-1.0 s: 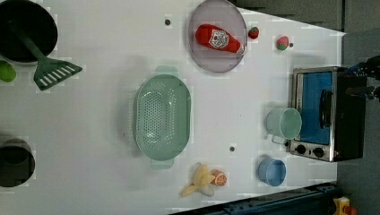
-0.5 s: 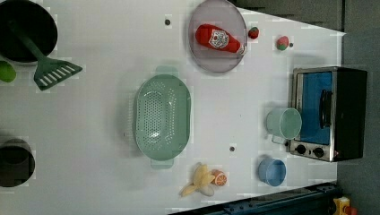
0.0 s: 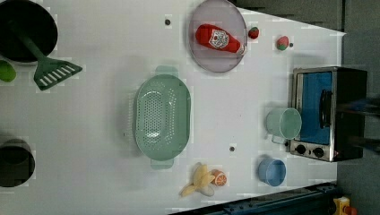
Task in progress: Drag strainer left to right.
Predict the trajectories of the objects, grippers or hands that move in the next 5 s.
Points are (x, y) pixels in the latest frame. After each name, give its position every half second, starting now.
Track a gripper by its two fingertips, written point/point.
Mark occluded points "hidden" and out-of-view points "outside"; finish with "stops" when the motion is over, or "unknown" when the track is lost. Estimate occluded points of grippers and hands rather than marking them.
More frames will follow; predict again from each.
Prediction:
green strainer: (162, 118) (162, 118) (162, 118) (164, 120) (170, 123) (174, 120) (190, 118) (215, 117) (235, 115) (247, 114) (253, 114)
black robot gripper: (337, 108)/(347, 140) (188, 134)/(208, 164) (165, 106)/(175, 138) (162, 108)/(167, 138) (168, 111)/(173, 138) (178, 102)/(181, 129) (197, 101)/(199, 128) (220, 102)/(221, 128) (238, 102)/(239, 127) (252, 100)/(253, 124) (255, 101)/(257, 125)

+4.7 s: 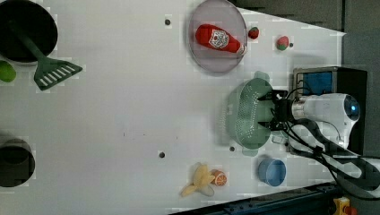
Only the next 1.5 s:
black robot gripper: (257, 99)/(258, 123) (255, 102)/(259, 126) (309, 94)/(318, 119) (348, 87)/(360, 113)

